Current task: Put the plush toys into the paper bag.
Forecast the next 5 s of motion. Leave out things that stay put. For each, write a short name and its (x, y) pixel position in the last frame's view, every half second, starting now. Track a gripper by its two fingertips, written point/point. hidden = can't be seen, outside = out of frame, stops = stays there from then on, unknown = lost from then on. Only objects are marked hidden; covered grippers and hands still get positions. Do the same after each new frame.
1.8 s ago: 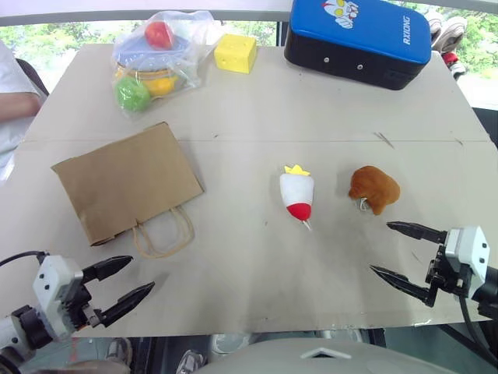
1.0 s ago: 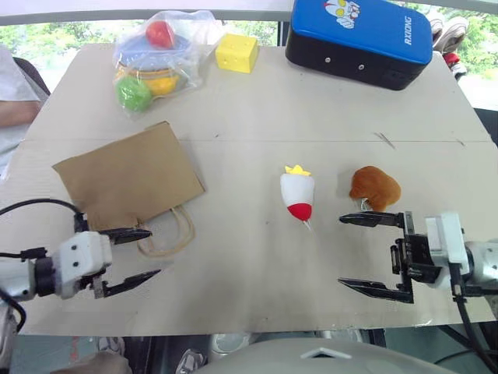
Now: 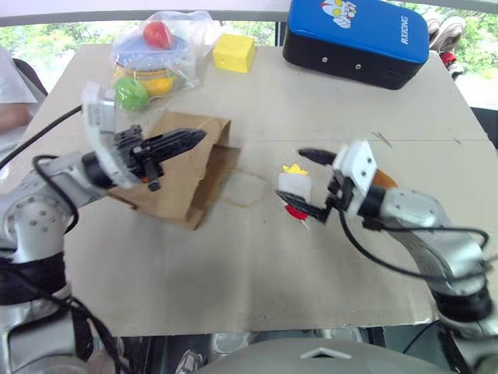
brown paper bag: (174, 169) (199, 153) (219, 136) (218, 139) (217, 141) (203, 153) (198, 178) (203, 178) stops
left gripper: (202, 135)/(206, 133) (224, 117)/(228, 115) (237, 99)/(240, 97) (230, 111)/(233, 109) (229, 118)/(232, 116) (235, 110)/(238, 108) (236, 107)/(240, 105) (223, 98)/(226, 96) (221, 101)/(224, 99) (225, 112)/(228, 111) (207, 98)/(210, 96)
right gripper: (297, 151)/(275, 192) (250, 159)/(237, 185) (216, 160)/(210, 175) (229, 158)/(225, 166) (231, 155)/(228, 160) (219, 150)/(214, 160) (210, 161)/(205, 173) (214, 169)/(210, 180) (214, 168)/(210, 179) (213, 165)/(209, 177) (215, 162)/(210, 175)

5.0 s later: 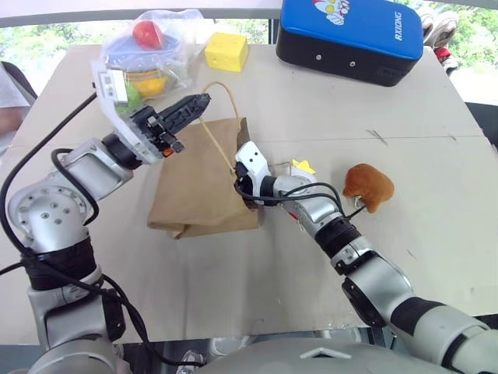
brown paper bag: (204, 178) (203, 180) (203, 181) (195, 172) (204, 154) (212, 143) (215, 143) (215, 147) (216, 151) (217, 139) (219, 137)
white and red plush toy: (300, 190) (300, 190) (300, 190) (300, 190) (305, 186) (308, 183) (307, 180) (309, 172) (311, 164) (271, 152) (238, 158)
left gripper: (207, 98)/(210, 96) (236, 129)/(239, 126) (194, 130)/(198, 129) (165, 72)/(169, 70) (180, 50)/(184, 48) (210, 73)/(214, 73) (222, 86)/(227, 86) (232, 87)/(237, 88) (243, 89)/(247, 90) (258, 79)/(261, 79) (256, 84)/(259, 83)
right gripper: (215, 162)/(210, 175) (213, 163)/(207, 176) (217, 159)/(211, 174) (212, 160)/(203, 178) (219, 146)/(210, 167) (250, 117)/(229, 140) (282, 107)/(253, 130) (299, 133)/(280, 149) (315, 158)/(307, 168) (276, 145)/(268, 155) (255, 149)/(245, 164)

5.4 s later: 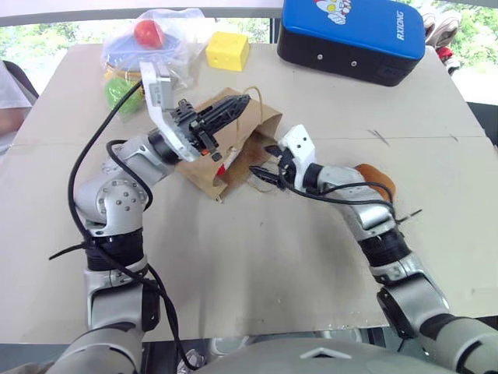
brown paper bag: (220, 143) (225, 145) (230, 148) (221, 145) (213, 142) (214, 145) (215, 144) (215, 145) (215, 146) (214, 145) (231, 143)
white and red plush toy: (226, 157) (237, 160) (242, 162) hidden hidden hidden hidden hidden hidden hidden hidden
brown plush toy: (373, 188) (373, 186) (372, 178) (306, 171) (240, 163) (256, 163) (248, 162) (227, 163) (231, 164) (230, 162) (239, 158)
left gripper: (247, 97)/(250, 97) (251, 95)/(254, 94) (258, 92)/(261, 91) (256, 93)/(259, 93) (253, 95)/(256, 94) (252, 93)/(255, 92) (255, 88)/(258, 87) (249, 89)/(252, 88) (250, 88)/(253, 87) (250, 86)/(253, 85) (229, 63)/(232, 61)
right gripper: (264, 148)/(249, 168) (325, 164)/(310, 182) (377, 179)/(368, 192) (313, 166)/(305, 179) (248, 154)/(241, 166) (267, 159)/(257, 175) (257, 157)/(245, 175) (254, 137)/(241, 170) (292, 170)/(272, 197) (283, 174)/(271, 185) (274, 141)/(271, 144)

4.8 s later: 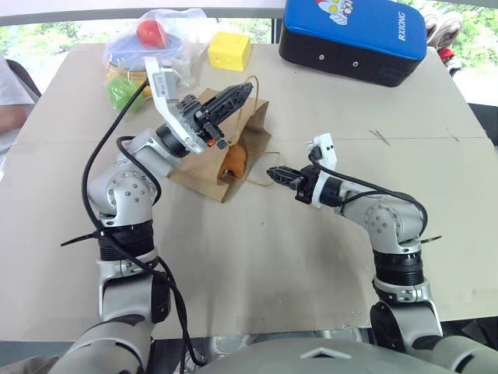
brown paper bag: (213, 144) (258, 140) (263, 129) (268, 133) (276, 146) (279, 145) (282, 146) (291, 141) (305, 137) (296, 146) (276, 162)
brown plush toy: (230, 161) (254, 153) (251, 137) (255, 142) (264, 151) (266, 150) (268, 150) hidden hidden hidden hidden
left gripper: (249, 86)/(252, 84) (199, 28)/(202, 26) (231, 6)/(235, 5) (231, 15)/(235, 14) (239, 101)/(245, 106) (213, 125)/(221, 142) (227, 148)/(235, 176) (239, 145)/(255, 169) (256, 140)/(268, 148) (248, 144)/(255, 145) (222, 150)/(234, 160)
right gripper: (270, 169)/(267, 171) (281, 100)/(278, 104) (292, 65)/(288, 69) (285, 78)/(281, 82) (313, 130)/(306, 142) (330, 151)/(319, 173) (275, 178)/(274, 183) (261, 169)/(258, 174) (265, 174)/(263, 178) (304, 182)/(296, 199) (363, 185)/(343, 223)

